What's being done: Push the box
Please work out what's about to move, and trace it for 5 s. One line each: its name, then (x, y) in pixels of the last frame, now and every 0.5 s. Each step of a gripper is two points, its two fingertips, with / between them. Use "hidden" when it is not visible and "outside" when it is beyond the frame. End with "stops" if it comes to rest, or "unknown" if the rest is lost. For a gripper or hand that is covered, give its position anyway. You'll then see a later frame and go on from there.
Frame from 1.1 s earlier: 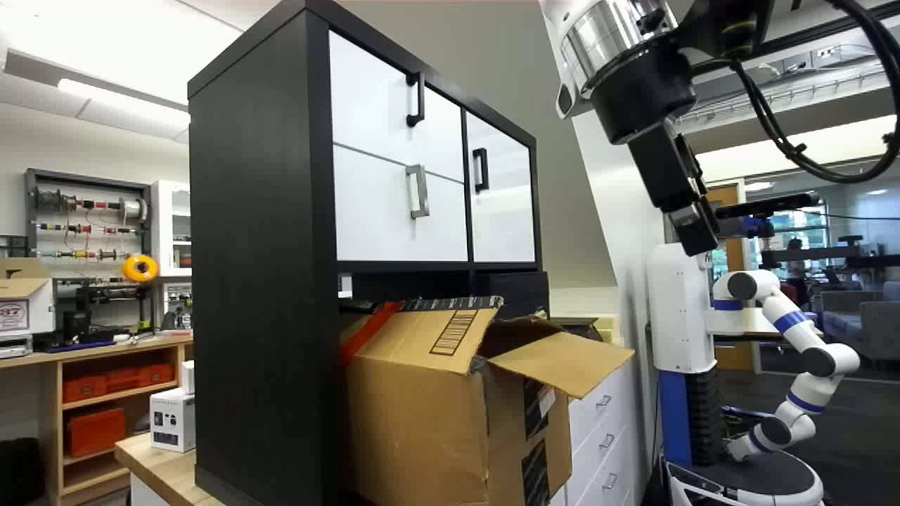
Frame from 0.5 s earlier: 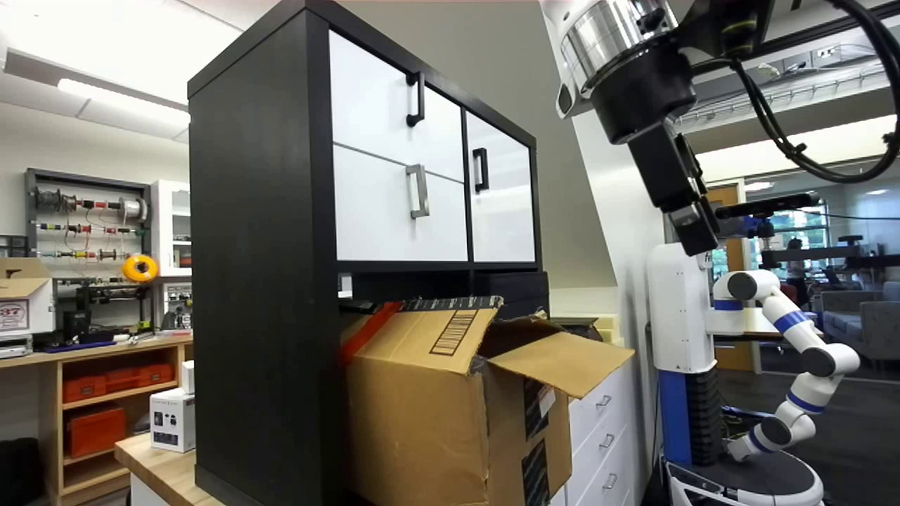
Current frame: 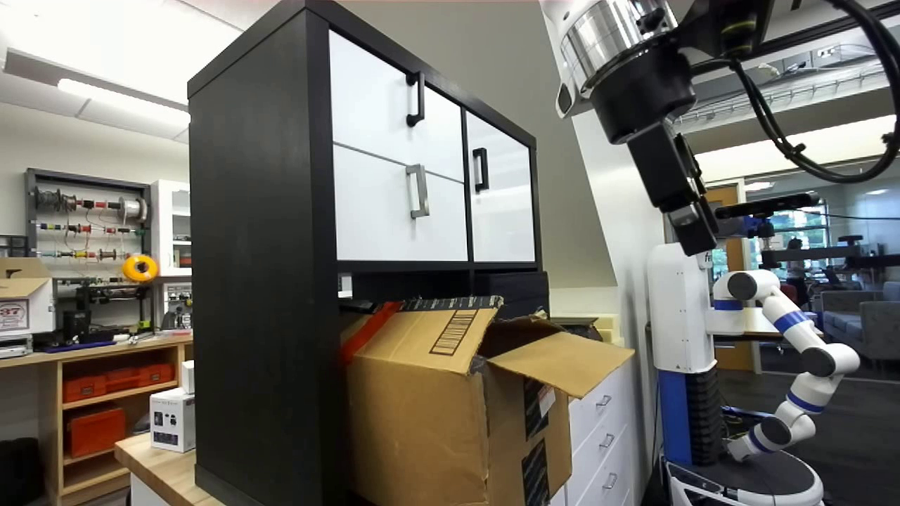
brown cardboard box: (458, 408) (458, 408) (458, 408) (458, 408) (458, 408) (458, 408) (458, 408) (457, 408) (454, 408) (436, 406) (418, 404)
gripper: (704, 237)/(698, 252) (683, 268)/(669, 287) (659, 329)/(635, 353) (634, 346)/(607, 368) (633, 365)/(605, 387) (631, 391)/(603, 414) (612, 424)/(593, 439) (562, 431)/(559, 434) (537, 422)/(535, 423) (502, 420)/(500, 421) (457, 416)/(455, 417)

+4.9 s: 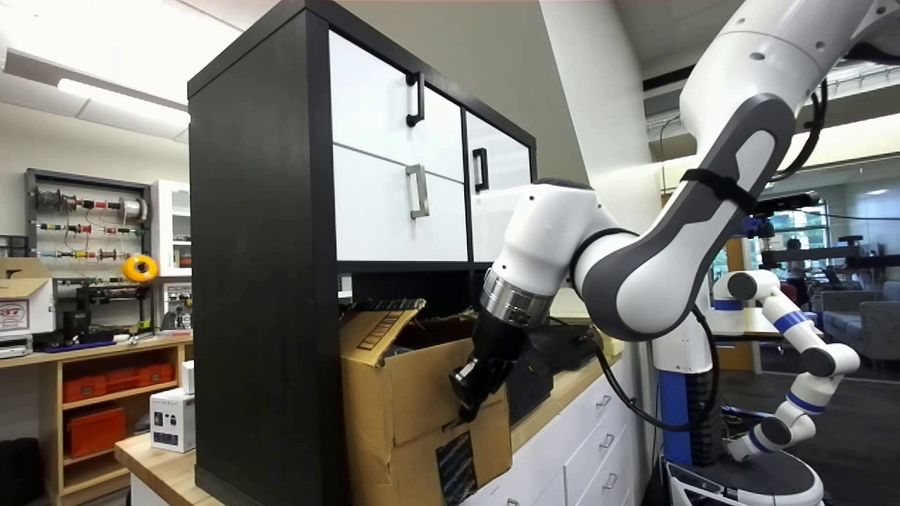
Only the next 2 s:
gripper: (466, 418)/(464, 419) (445, 410)/(443, 411) (448, 409)/(440, 414) (479, 399)/(453, 416) (542, 351)/(512, 380)

